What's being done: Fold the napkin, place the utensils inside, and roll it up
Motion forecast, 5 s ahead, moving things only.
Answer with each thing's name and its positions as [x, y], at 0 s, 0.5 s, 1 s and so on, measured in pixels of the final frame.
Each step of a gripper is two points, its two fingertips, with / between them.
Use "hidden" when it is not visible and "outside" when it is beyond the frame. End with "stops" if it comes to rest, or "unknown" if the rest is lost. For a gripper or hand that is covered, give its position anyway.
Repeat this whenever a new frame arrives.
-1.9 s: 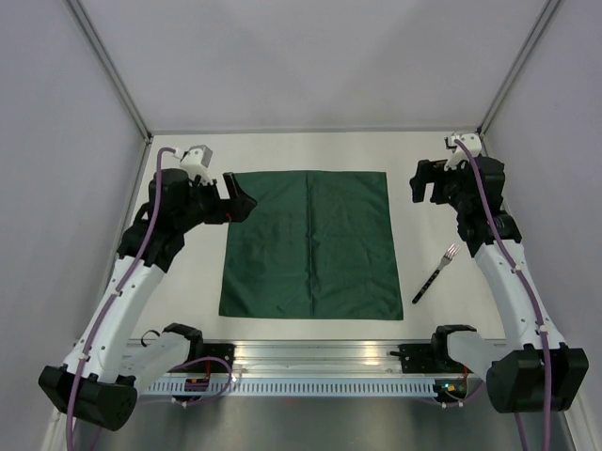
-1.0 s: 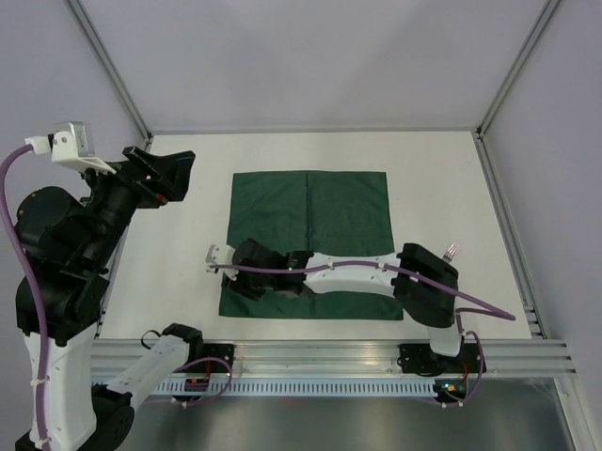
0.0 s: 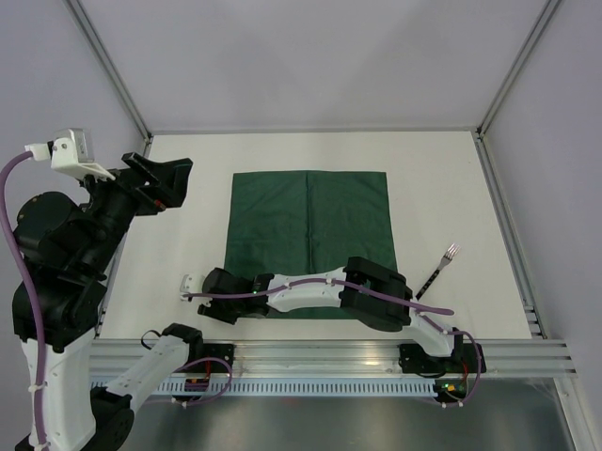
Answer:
dark green napkin: [310, 246] [310, 246] [311, 246] [313, 243] [320, 238] [329, 229] [334, 224] [337, 223] stops
robot's left gripper: [154, 164]/[189, 158] [155, 166]/[190, 160] [155, 166]/[190, 160] [156, 165]/[191, 159] [169, 162]/[204, 155] [184, 155]/[218, 150] [190, 154]/[223, 149] [195, 154]/[228, 149] [197, 154]/[229, 149] [200, 154]/[232, 149] [203, 156]/[234, 151]
robot's right gripper: [219, 314]/[222, 302] [220, 308]/[220, 307] [220, 305]/[220, 305] [216, 287]/[216, 287] [264, 234]/[264, 234] [306, 197]/[306, 197] [326, 180]/[326, 180] [344, 171]/[344, 171] [356, 168]/[356, 168] [364, 167]/[364, 167] [370, 164]/[370, 164]

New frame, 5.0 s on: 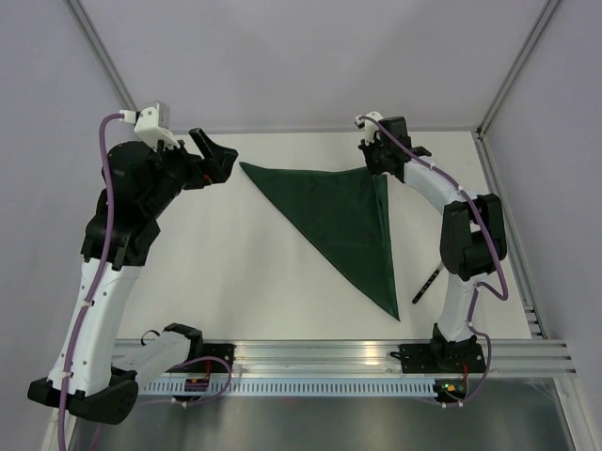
robot's left gripper: [203, 156]/[235, 151] [204, 156]/[235, 151] [205, 156]/[236, 151] [205, 156]/[237, 151] [206, 157]/[237, 153] [209, 160]/[240, 156] [229, 173]/[257, 170] [317, 208]/[341, 215] [403, 264]/[422, 280] [425, 279]/[441, 297] [433, 279]/[437, 285]
robot's right gripper: [370, 164]/[370, 164] [371, 165]/[371, 165] [373, 162]/[373, 162] [374, 163]/[374, 163] [375, 163]/[375, 163] [369, 168]/[385, 161] [390, 154]/[412, 149] [454, 164]/[477, 167] [481, 176]/[504, 182] [475, 185]/[494, 191] [472, 186]/[489, 191]

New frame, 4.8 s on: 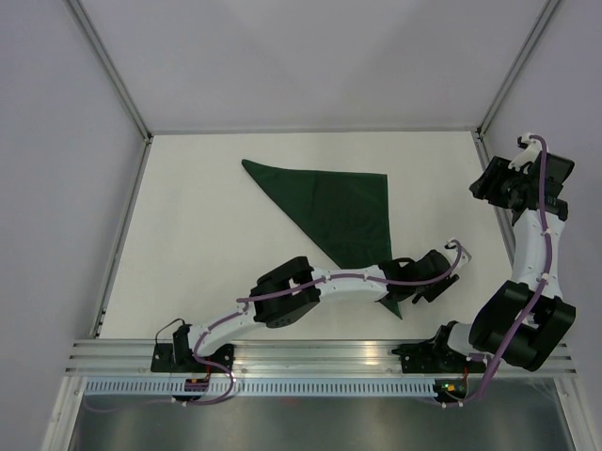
fork with black handle: [436, 273] [438, 273] [437, 263] hidden hidden [306, 218] stops
robot's left gripper: [430, 277]/[440, 289] [436, 281]/[437, 281] [445, 265]/[446, 266] [388, 205]/[389, 205] [327, 208]/[327, 207] [309, 221]/[309, 221] [305, 225]/[306, 224] [308, 222]/[309, 221] [308, 225]/[310, 224] [305, 227]/[316, 220] [301, 205]/[318, 197]
robot's right gripper: [473, 186]/[490, 191] [471, 186]/[487, 190] [472, 185]/[488, 189] [471, 184]/[485, 188] [466, 186]/[480, 190] [464, 188]/[478, 192] [463, 188]/[476, 191] [462, 188]/[475, 191] [462, 188]/[475, 191] [461, 188]/[474, 191] [456, 188]/[469, 190]

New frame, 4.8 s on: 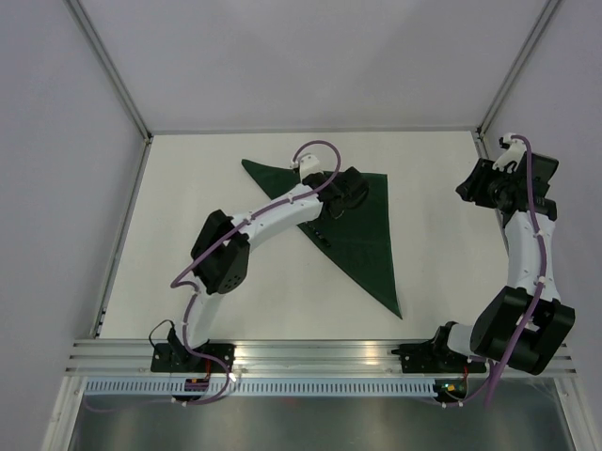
robot's left gripper: [304, 212]/[320, 203] [312, 227]/[332, 230] [375, 275]/[389, 297] [386, 299]/[392, 325] [393, 305]/[396, 324] [397, 309]/[398, 320] [401, 313]/[401, 316] [406, 322]/[406, 322] [408, 302]/[408, 302] [344, 215]/[344, 215] [307, 200]/[307, 200]

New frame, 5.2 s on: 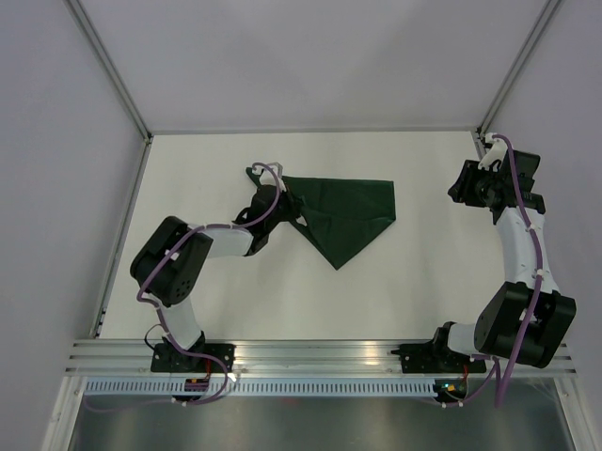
dark green napkin: [335, 210] [335, 210] [335, 210] [335, 210] [335, 210] [335, 210] [335, 211] [340, 213] [347, 219] [352, 224] [353, 224]
robot's left gripper: [302, 201]/[302, 201] [298, 204]/[298, 204] [272, 196]/[285, 192] [235, 165]/[244, 158] [247, 180]/[255, 174] [253, 176]/[253, 176] [254, 166]/[254, 166] [317, 195]/[317, 195] [340, 244]/[340, 244] [347, 263]/[347, 263] [355, 260]/[358, 265]

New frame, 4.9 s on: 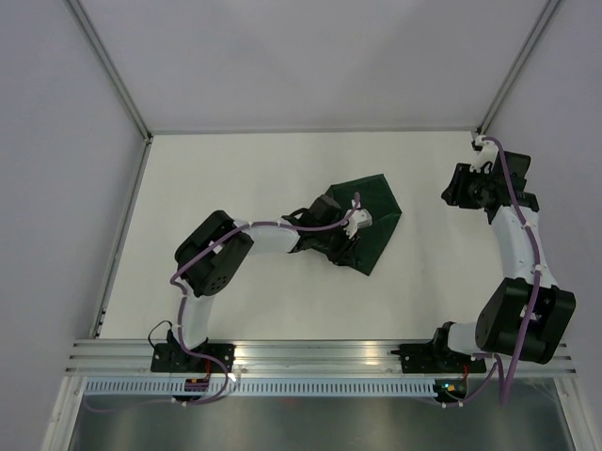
robot's left gripper: [354, 260]/[356, 265] [367, 257]/[371, 264] [344, 199]/[351, 203] [294, 207]/[295, 207] [303, 217]/[303, 217] [308, 231]/[308, 231] [297, 231]/[303, 231] [283, 199]/[291, 199] [277, 188]/[286, 188] stops
robot's right gripper: [443, 194]/[455, 195] [430, 201]/[441, 202] [418, 211]/[429, 210] [401, 222]/[408, 222] [389, 230]/[395, 229] [381, 217]/[387, 215] [375, 215]/[388, 210] [379, 199]/[397, 188] [363, 254]/[367, 235] [354, 256]/[356, 238] [348, 262]/[349, 244]

